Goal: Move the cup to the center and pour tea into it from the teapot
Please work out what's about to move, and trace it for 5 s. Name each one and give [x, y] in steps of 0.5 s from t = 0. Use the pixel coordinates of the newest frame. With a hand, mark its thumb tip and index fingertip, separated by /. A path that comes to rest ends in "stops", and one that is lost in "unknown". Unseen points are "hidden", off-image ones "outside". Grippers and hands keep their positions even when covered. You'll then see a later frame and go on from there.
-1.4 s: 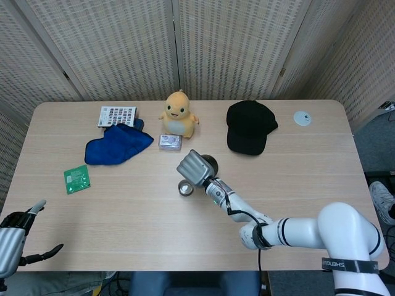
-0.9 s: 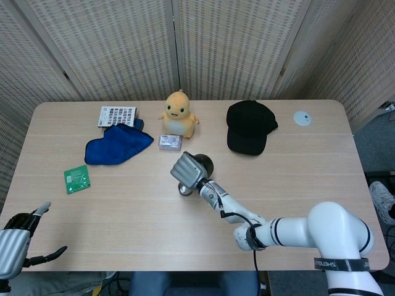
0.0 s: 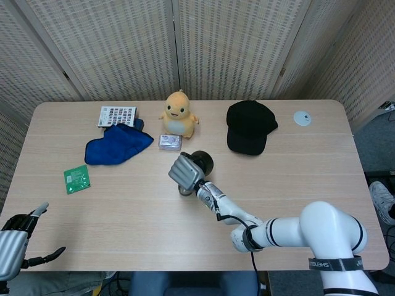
black teapot: [198, 165] [197, 164] [197, 164] [198, 166] [202, 169] [215, 174] [233, 176] [240, 179] [244, 180] stops
left robot hand: [65, 248]/[48, 203] [65, 247]/[48, 203] [65, 248]/[47, 204] [65, 248]/[47, 204] [66, 248]/[49, 204] [72, 247]/[56, 203] [78, 247]/[64, 202] [81, 247]/[67, 202] [83, 247]/[70, 202] stops
right robot hand: [191, 163]/[186, 156] [190, 162]/[185, 156] [190, 162]/[185, 156] [191, 164]/[186, 157] [193, 167]/[188, 160] [206, 172]/[203, 165] [227, 175]/[227, 166] [238, 175]/[238, 165] [241, 177]/[241, 168] stops

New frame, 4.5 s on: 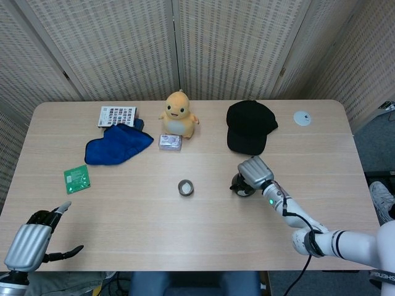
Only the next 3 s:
left robot hand: [83, 246]/[70, 202] [83, 246]/[71, 202] [82, 246]/[69, 202] [80, 244]/[66, 200] [75, 239]/[59, 196] [69, 235]/[52, 193] [67, 236]/[53, 193]
right robot hand: [241, 178]/[242, 170] [241, 179]/[243, 170] [241, 179]/[240, 169] [245, 180]/[237, 156] [272, 184]/[266, 146] [313, 200]/[310, 159] [328, 219]/[327, 176]

